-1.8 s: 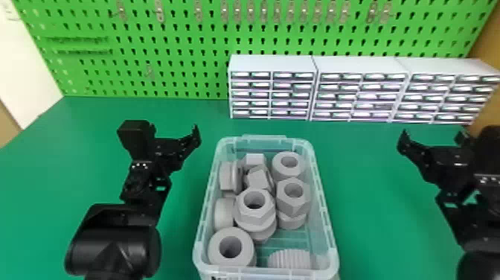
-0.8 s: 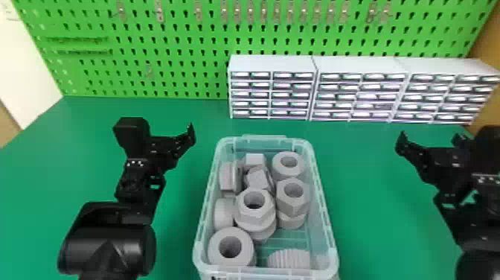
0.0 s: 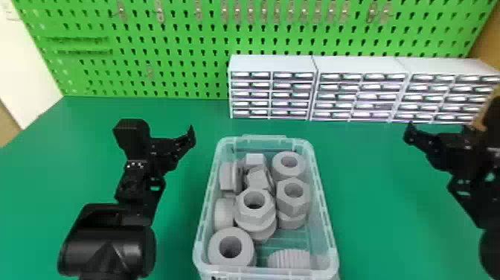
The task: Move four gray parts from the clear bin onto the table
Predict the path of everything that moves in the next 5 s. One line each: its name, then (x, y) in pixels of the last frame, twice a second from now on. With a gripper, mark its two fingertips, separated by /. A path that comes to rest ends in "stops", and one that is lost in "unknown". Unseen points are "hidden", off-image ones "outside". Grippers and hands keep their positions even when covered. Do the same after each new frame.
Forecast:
robot's right gripper: (413, 122)/(465, 126) (406, 113)/(457, 117) (395, 101)/(443, 104) (379, 93)/(424, 95) (349, 102)/(389, 102) (317, 110)/(354, 106) (290, 125)/(325, 118) (269, 136)/(303, 127) (264, 158)/(297, 147) (259, 174)/(290, 162) (253, 187)/(284, 173)

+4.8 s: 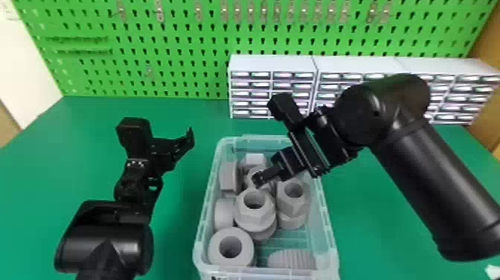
gray flanged hex fitting: (255, 209) (255, 209) (255, 209) (255, 207) (255, 198) (259, 186) (262, 174) (274, 151) (304, 133) (329, 133) (350, 142)
robot's right gripper: (255, 182)/(286, 169) (252, 191)/(283, 176) (252, 194)/(282, 180) (252, 198)/(278, 186) (260, 197)/(266, 194) (260, 194)/(265, 192) (264, 178)/(269, 176) (280, 149)/(285, 147) (309, 131)/(315, 130) (339, 125)/(346, 124) (364, 134)/(371, 133)

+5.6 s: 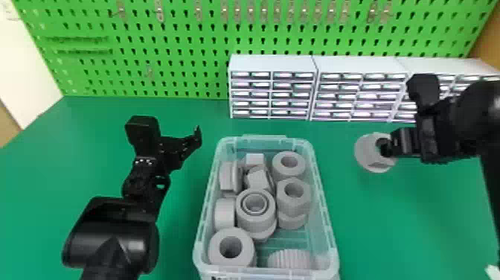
gray flanged hex fitting: (375, 153) (377, 178) (380, 203) (382, 221) (384, 226) (383, 232) (380, 231) (379, 228) stops
robot's right gripper: (384, 152)/(392, 152) (384, 178)/(391, 179) (387, 210)/(394, 210) (392, 223)/(399, 224) (394, 229)/(401, 230) (388, 230)/(406, 231) (385, 229)/(407, 231) (381, 200)/(403, 201) (368, 164)/(390, 163) (341, 145)/(361, 143) (312, 146)/(332, 141)

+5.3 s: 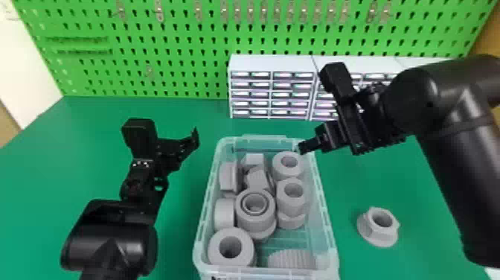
robot's right gripper: (300, 149)/(321, 143) (288, 160)/(312, 151) (281, 169)/(308, 158) (279, 183)/(304, 170) (275, 194)/(299, 180) (273, 200)/(297, 185) (275, 203)/(298, 188) (274, 206)/(296, 190) (276, 208)/(295, 193) (281, 208)/(289, 202) (285, 208)/(289, 206)

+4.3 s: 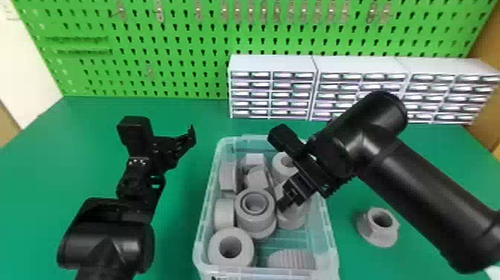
gray hex nut: (293, 197) (293, 198) (294, 198) (294, 196) (294, 196) (294, 197) (295, 199) (295, 198) (294, 188) (293, 178) (292, 169)
robot's right gripper: (279, 208)/(291, 198) (283, 209)/(290, 203) (285, 209)/(291, 205) (279, 206)/(294, 195) (282, 197)/(298, 186) (281, 204)/(296, 193) (285, 205)/(290, 201) (285, 205)/(290, 201) (283, 192)/(288, 188) (280, 179)/(285, 176) (276, 171)/(281, 168)

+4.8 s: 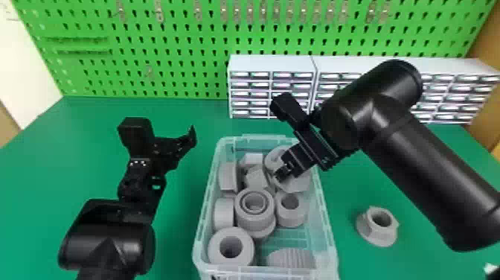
gray hex nut: (291, 173) (292, 164) (297, 155) (319, 149) (335, 155) (352, 160) (357, 172) (354, 185) (351, 193) (348, 201) (348, 204)
gray round threaded fitting: (281, 163) (286, 167) (289, 171) stops
robot's right gripper: (278, 175)/(283, 172) (275, 167)/(280, 164) (282, 157)/(287, 154) (303, 151)/(308, 149) (323, 151)/(329, 149) (339, 157)/(345, 155) (343, 170)/(349, 169) (337, 186)/(343, 185) (333, 194)/(338, 192) (334, 202)/(339, 201) (334, 208)/(339, 207)

